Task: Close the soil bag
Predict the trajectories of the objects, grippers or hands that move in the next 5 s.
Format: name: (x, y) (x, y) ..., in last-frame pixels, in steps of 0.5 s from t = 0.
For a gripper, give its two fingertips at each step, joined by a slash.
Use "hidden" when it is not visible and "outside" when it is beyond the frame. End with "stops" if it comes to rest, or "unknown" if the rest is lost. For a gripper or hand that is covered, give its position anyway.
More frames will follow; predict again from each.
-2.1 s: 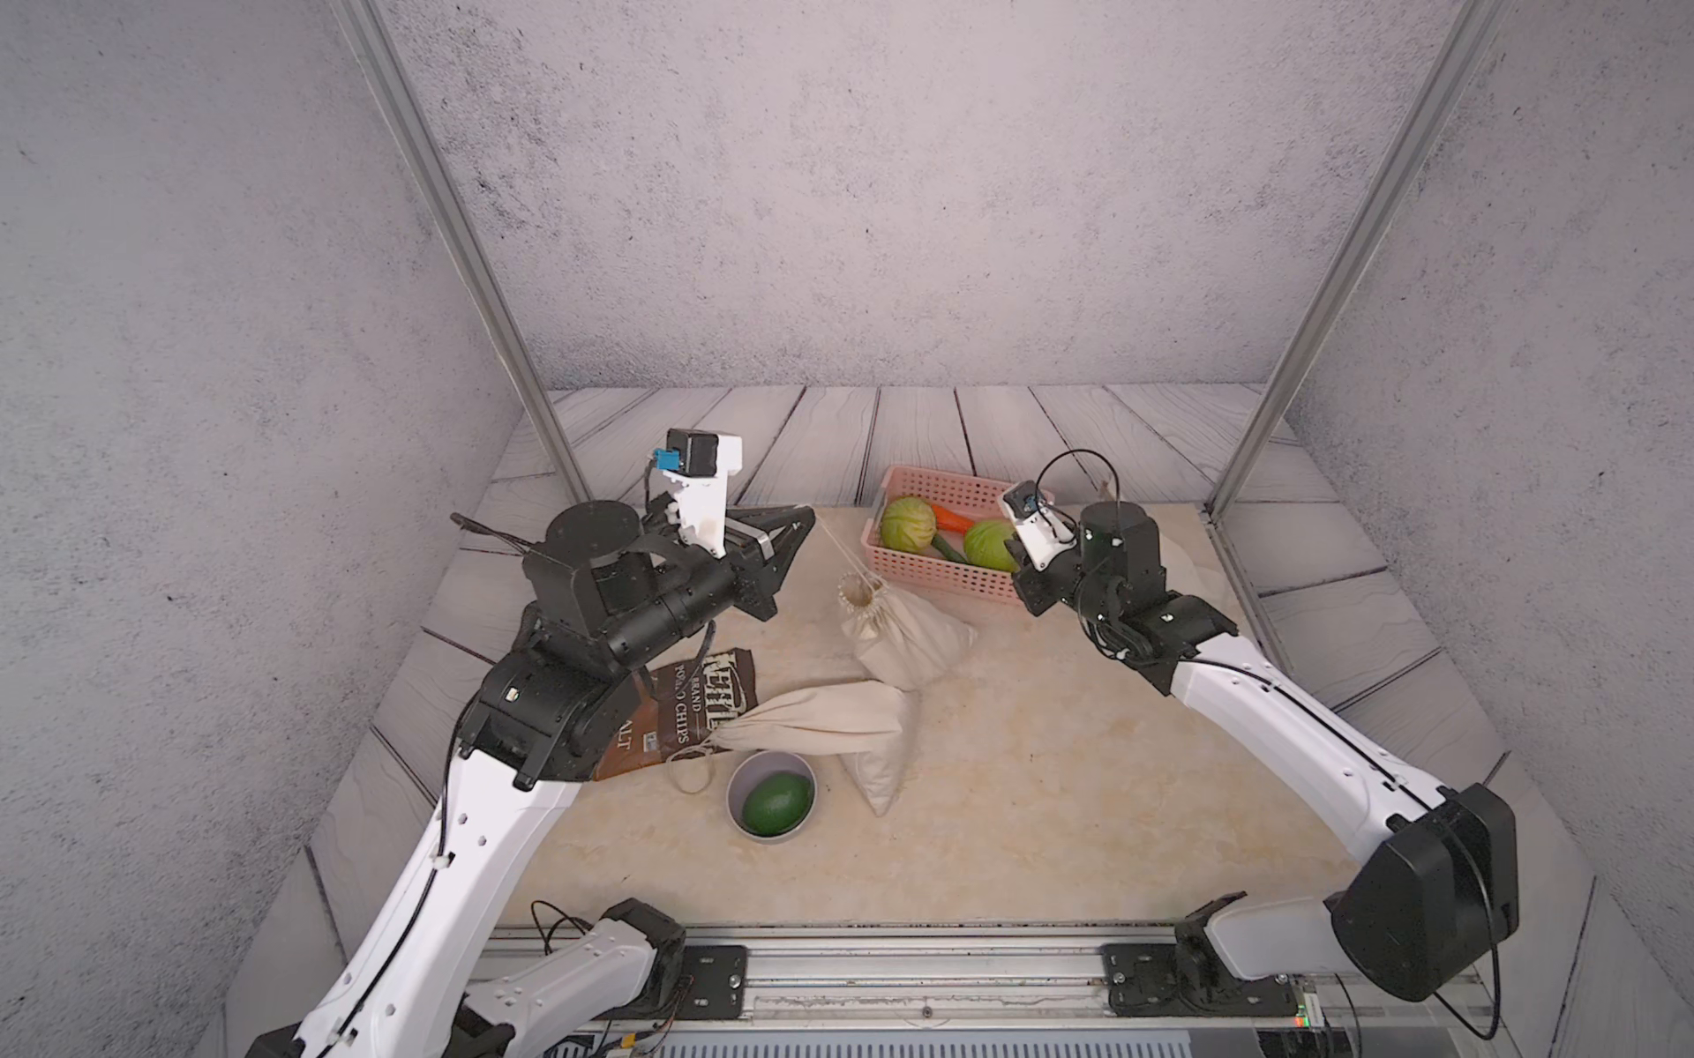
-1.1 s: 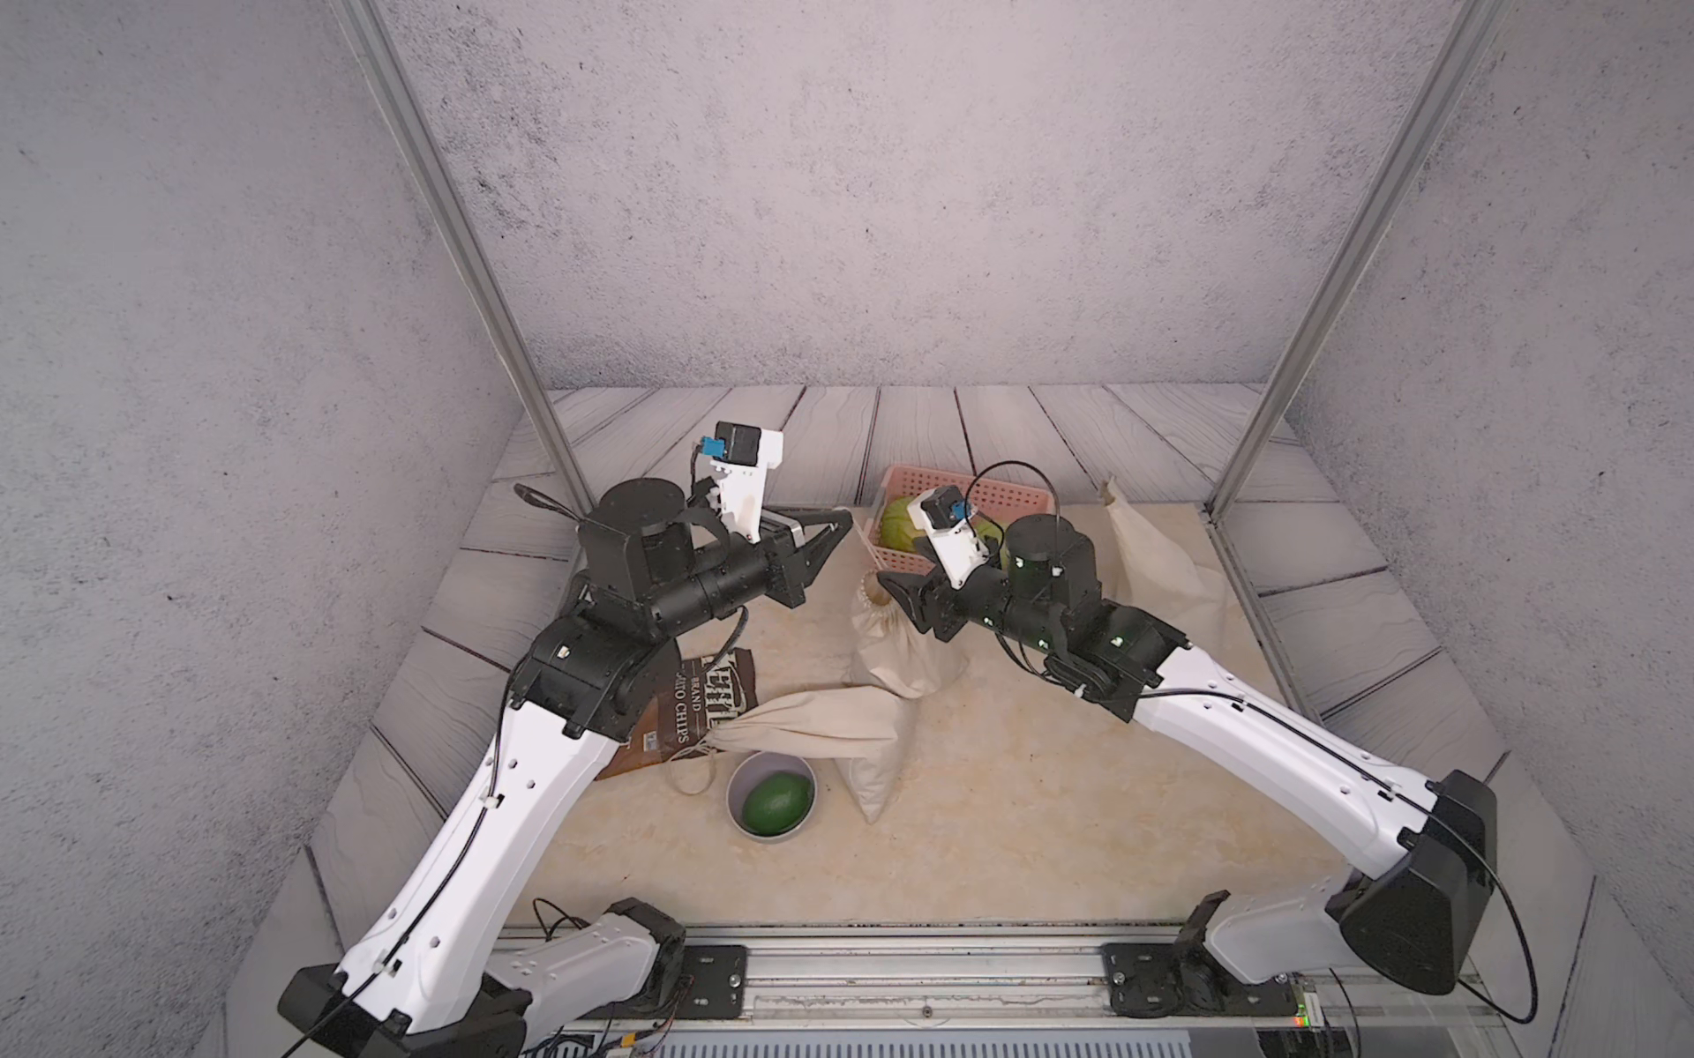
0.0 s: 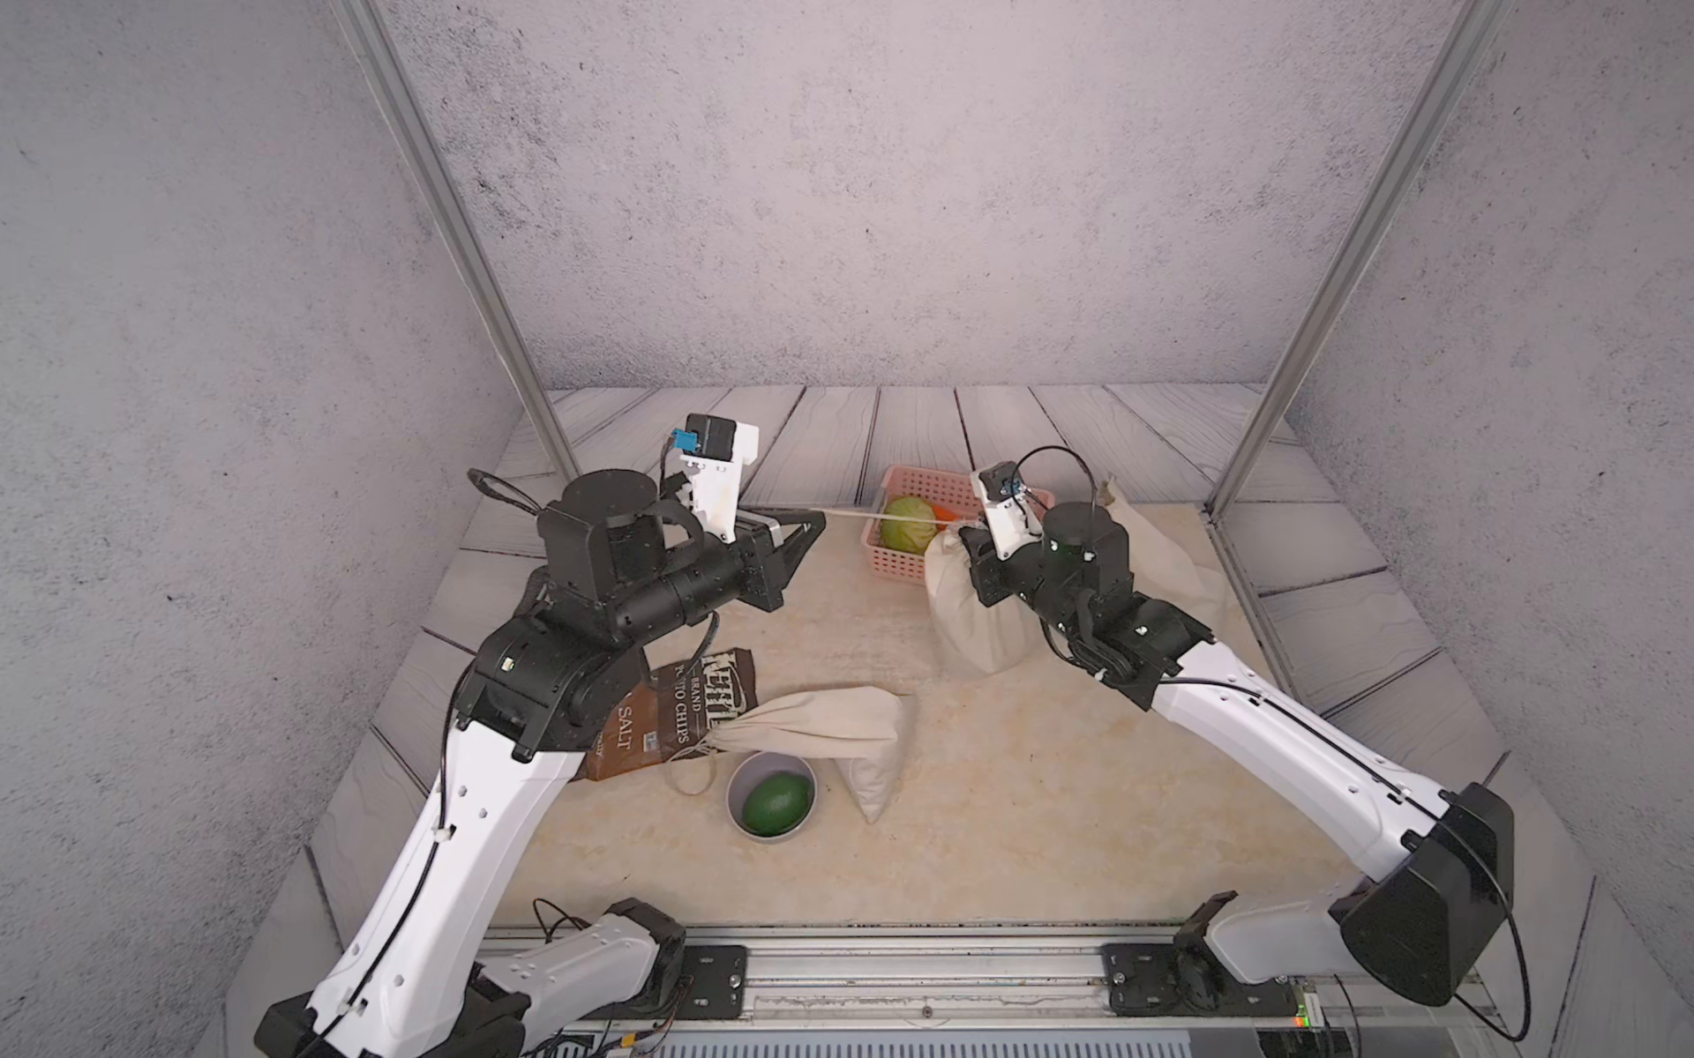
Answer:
cream drawstring cloth bag: (982, 603) (967, 621) (952, 638) (937, 656) (944, 652) (952, 645) (959, 645) (956, 655) (948, 663) stops
robot's left gripper: (815, 515)/(817, 515) (824, 534)/(826, 534) (833, 504)/(835, 504) (835, 505)/(837, 506) (815, 523)/(817, 523) (780, 528)/(783, 528) (758, 509)/(760, 509) (831, 501)/(833, 501) (839, 481)/(841, 481) (839, 480)/(840, 481) (820, 520)/(822, 520)
robot's right gripper: (963, 530)/(984, 520) (942, 586)/(965, 569) (900, 599)/(928, 564) (863, 571)/(892, 542) (905, 561)/(907, 559) (939, 570)/(954, 560) (995, 604)/(999, 602) (963, 615)/(987, 597) (898, 586)/(930, 550) (868, 589)/(880, 571) (922, 580)/(929, 573)

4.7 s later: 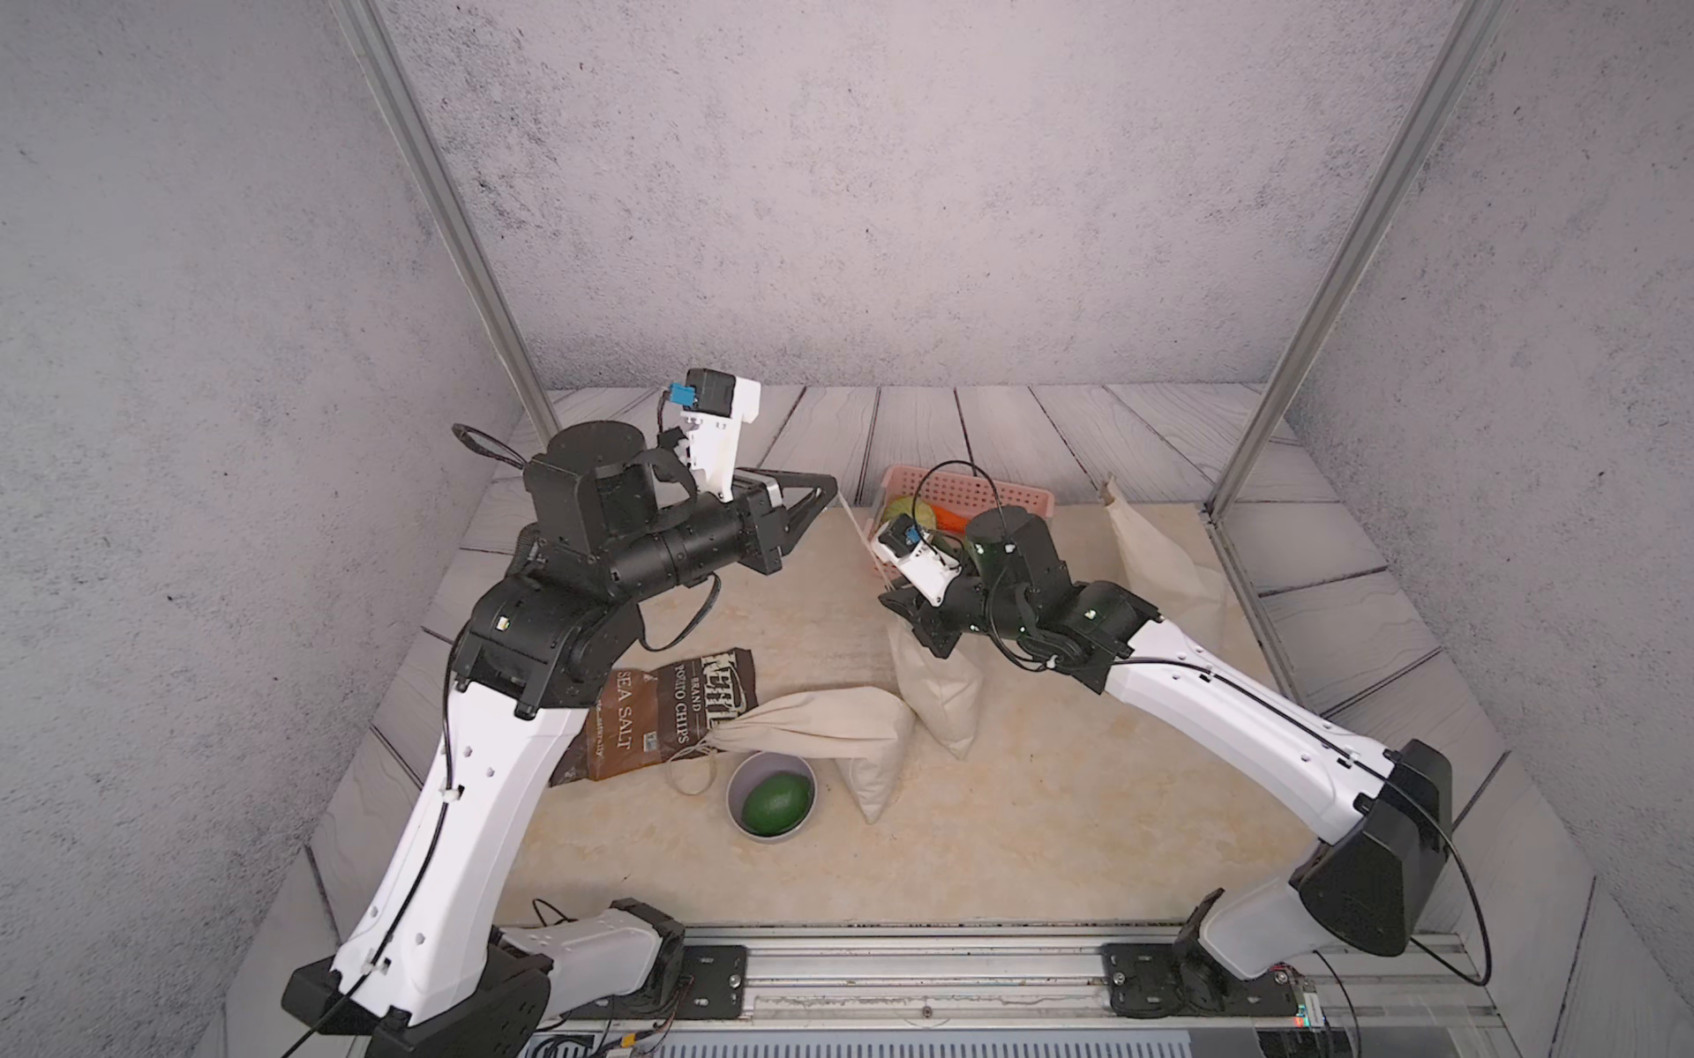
cream drawstring cloth bag: (937, 674) (948, 655) (952, 636) (963, 649) stops
robot's left gripper: (832, 483)/(834, 484) (810, 502)/(812, 502) (789, 501)/(791, 501) (805, 487)/(807, 487) (811, 469)/(813, 469) (811, 469)/(813, 469) (803, 505)/(805, 505) (785, 490)/(787, 490) (743, 563)/(745, 563) (758, 668)/(759, 667) (714, 682)/(759, 655)
robot's right gripper: (883, 598)/(890, 588) (938, 560)/(949, 550) (956, 568)/(968, 559) (972, 637)/(982, 631) (902, 608)/(924, 577) (871, 584)/(884, 564) (896, 584)/(900, 580) (915, 557)/(921, 550) (911, 630)/(923, 616) (1019, 574)/(1064, 550) (1092, 526)/(1143, 507)

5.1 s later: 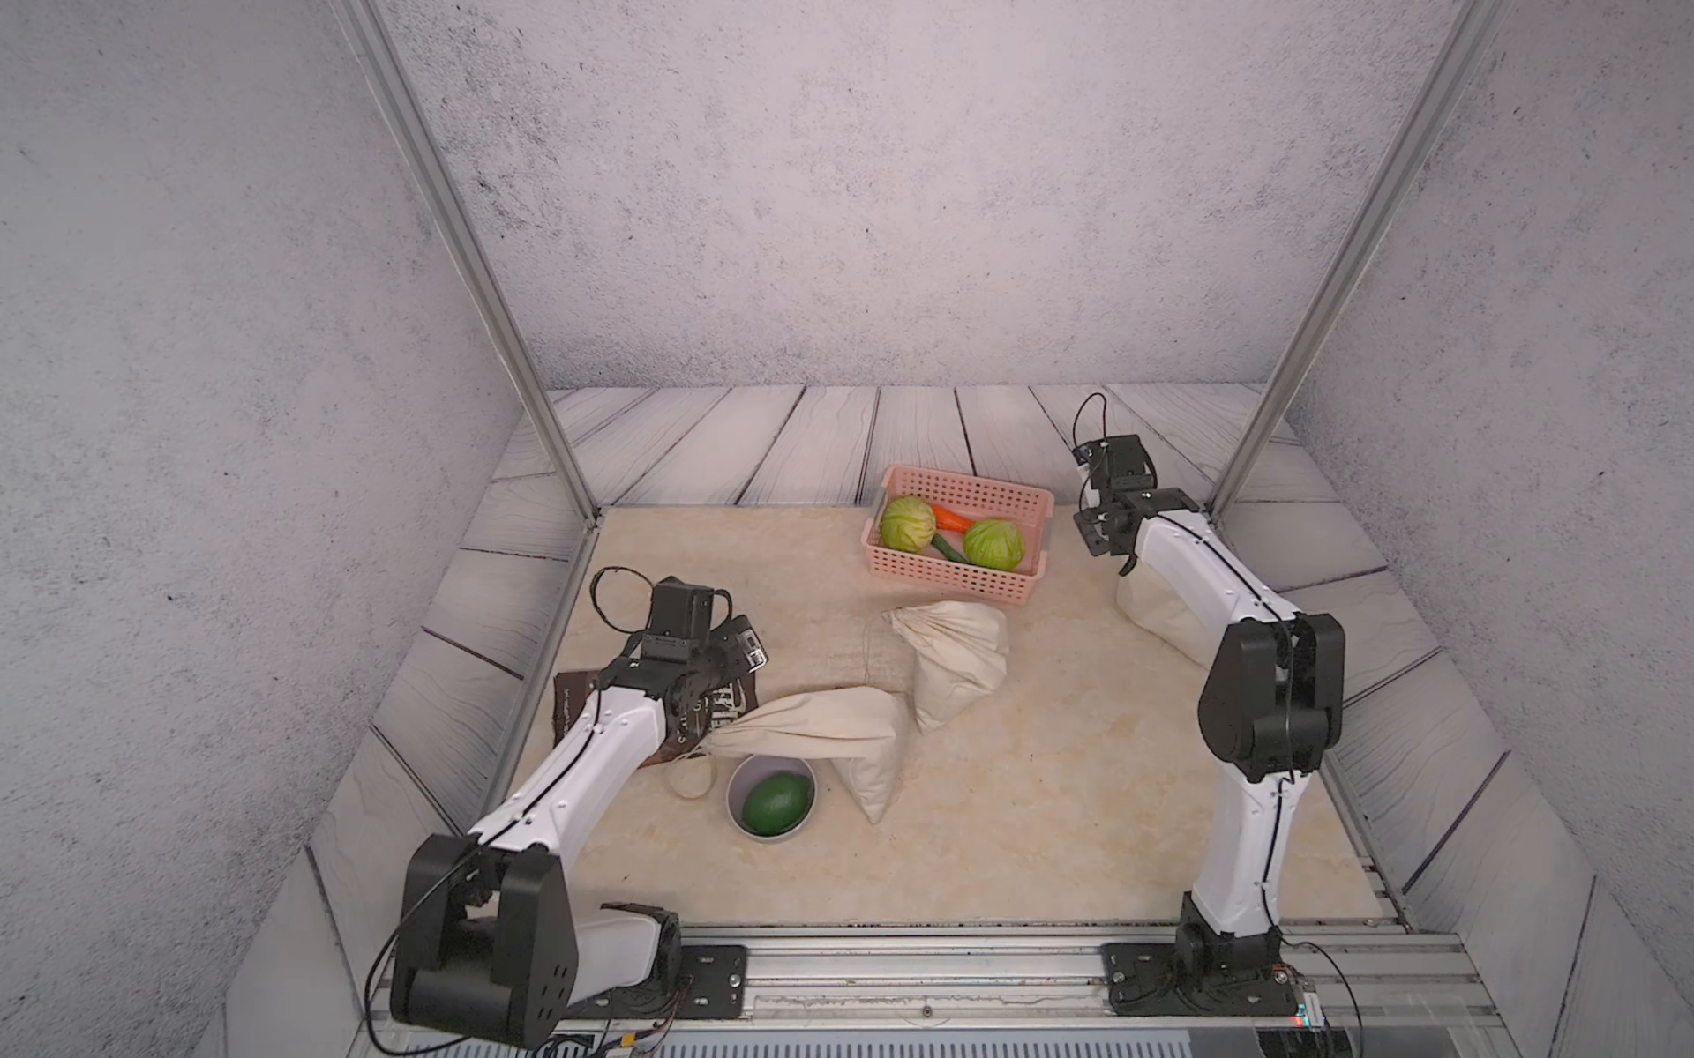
cream drawstring cloth bag: (956, 653) (956, 653) (940, 653) (936, 655) (932, 656) (927, 656) (923, 656) (919, 656) (915, 655) stops
cream drawstring cloth bag: (1162, 587) (1122, 619) (1030, 688) (990, 652) (973, 647) (971, 664) (973, 675) (993, 664) (1006, 652) (998, 659) (998, 664)
robot's left gripper: (708, 670)/(758, 642) (755, 612)/(821, 606) (847, 623)/(908, 639) (850, 596)/(913, 608) (823, 604)/(883, 626) (842, 584)/(884, 614) (863, 586)/(896, 616) (884, 583)/(884, 584) stops
robot's right gripper: (1100, 527)/(1139, 512) (1129, 552)/(1131, 552) (1043, 674)/(1044, 674) (1017, 603)/(1018, 603) (987, 634)/(987, 633) (990, 639)/(991, 638) (991, 641)/(991, 640) (1013, 626)/(1014, 626) (1040, 607)/(1064, 587) (939, 623)/(962, 583) (894, 614)/(904, 593)

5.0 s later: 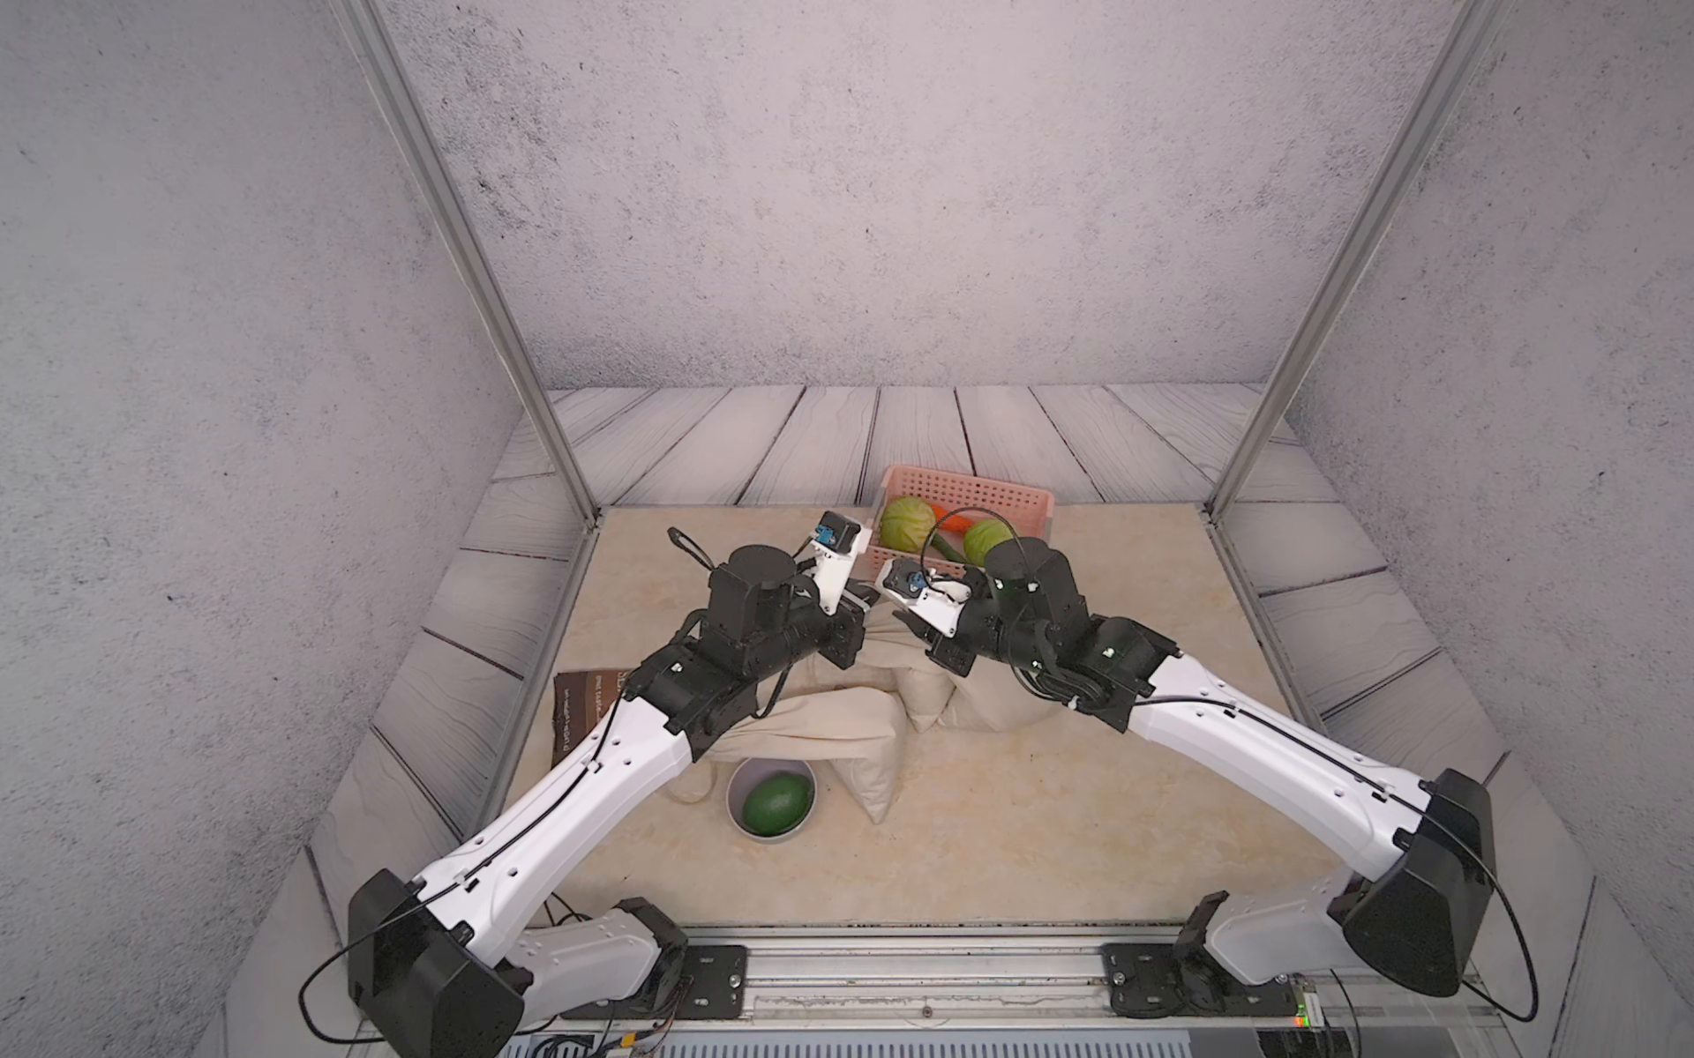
cream drawstring cloth bag: (998, 664) (995, 664) (998, 659) (987, 674) (987, 672) (990, 659) (1008, 612) (994, 658) (985, 685) stops
robot's left gripper: (877, 589)/(877, 590) (846, 588)/(847, 589) (802, 571)/(803, 571) (794, 550)/(795, 550) (788, 560)/(789, 560) (779, 574)/(780, 574) (752, 578)/(753, 578) (759, 563)/(760, 563) (769, 554)/(769, 554) (766, 555)/(767, 555) (777, 587)/(778, 587)
robot's right gripper: (894, 614)/(904, 593) (933, 578)/(937, 572) (951, 592)/(966, 572) (890, 617)/(908, 577) (903, 579)/(907, 574) (958, 559)/(967, 549) (1030, 594)/(1034, 590) (1002, 640)/(1023, 622) (869, 622)/(896, 580) (873, 598)/(876, 594) (935, 576)/(938, 572)

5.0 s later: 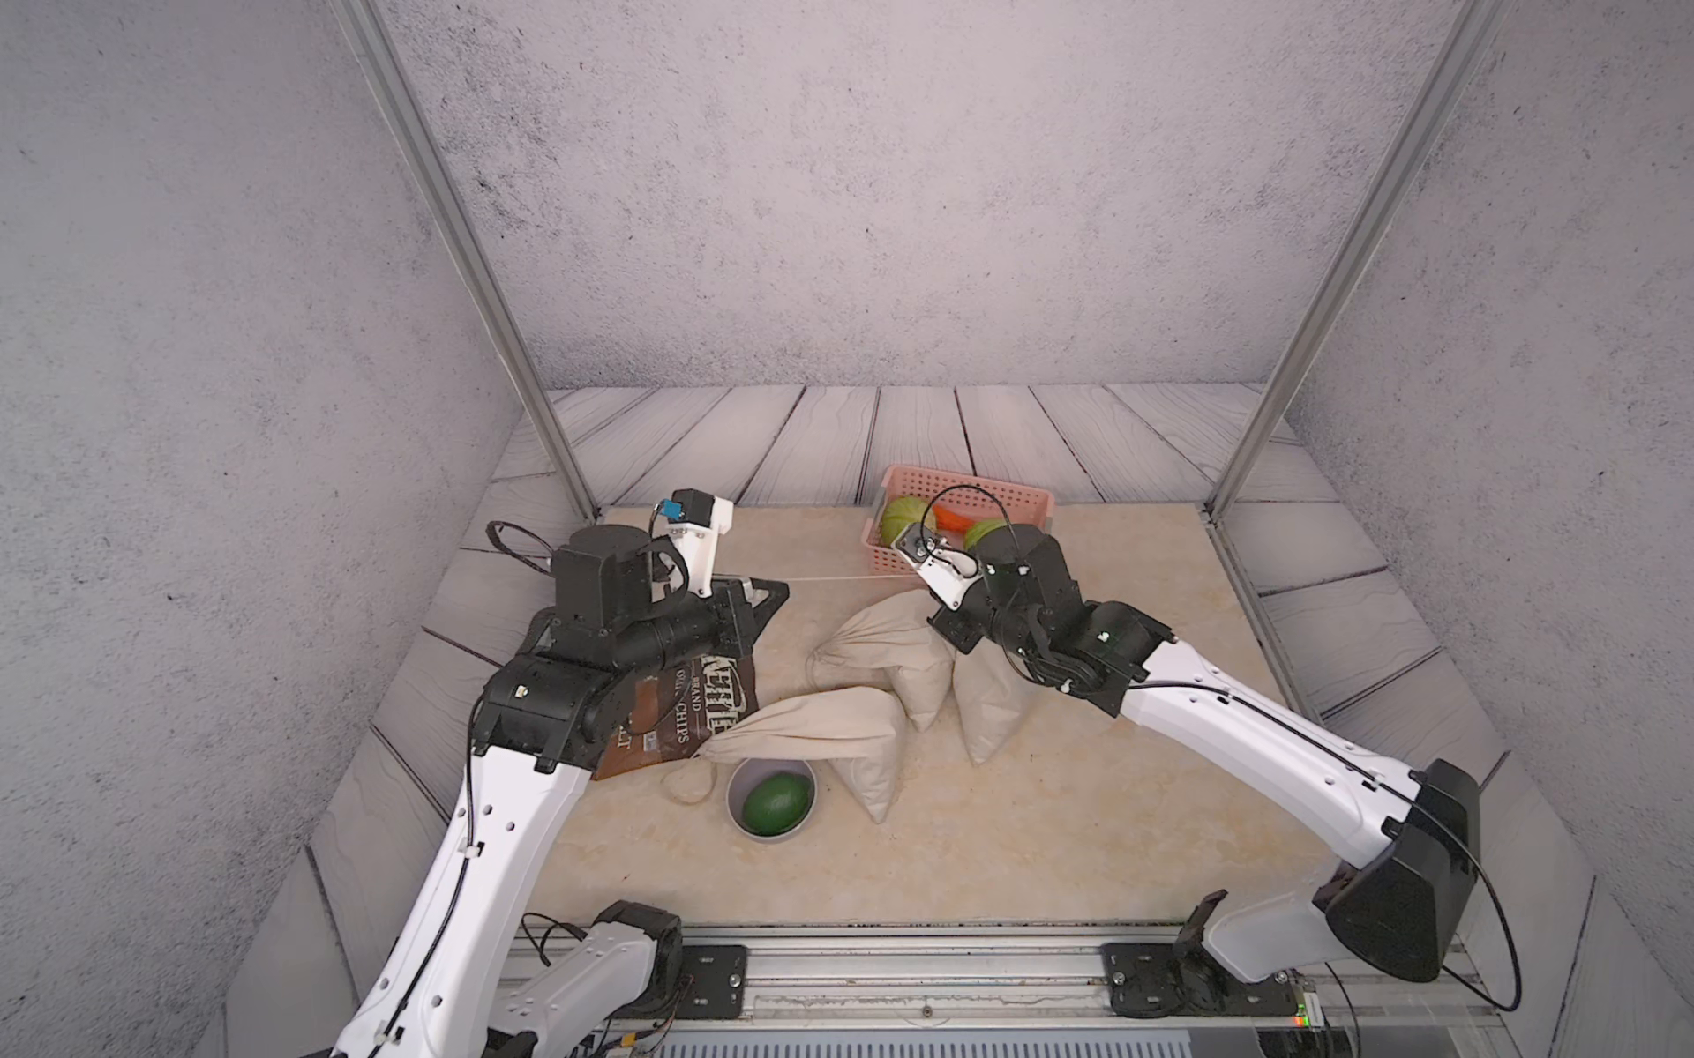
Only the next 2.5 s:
robot's left gripper: (777, 587)/(778, 587) (788, 637)/(789, 637) (765, 645)/(767, 645) (628, 648)/(695, 619) (621, 684)/(689, 672) (634, 646)/(699, 639)
robot's right gripper: (935, 576)/(938, 572) (947, 623)/(952, 618) (978, 634)/(1001, 617) (1109, 635)/(1168, 634) (1107, 673)/(1173, 679) (1105, 640)/(1169, 645)

